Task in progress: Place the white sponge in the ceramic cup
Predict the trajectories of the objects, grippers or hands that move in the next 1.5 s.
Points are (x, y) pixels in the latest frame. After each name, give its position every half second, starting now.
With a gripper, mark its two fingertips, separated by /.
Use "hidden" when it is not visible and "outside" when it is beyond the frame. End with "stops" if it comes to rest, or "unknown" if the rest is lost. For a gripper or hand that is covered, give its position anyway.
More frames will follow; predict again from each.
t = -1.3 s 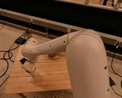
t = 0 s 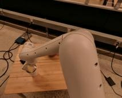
robot's right gripper: (31, 73)/(37, 60) (30, 71)/(37, 59) (30, 70)/(37, 58) (31, 69)/(39, 57)

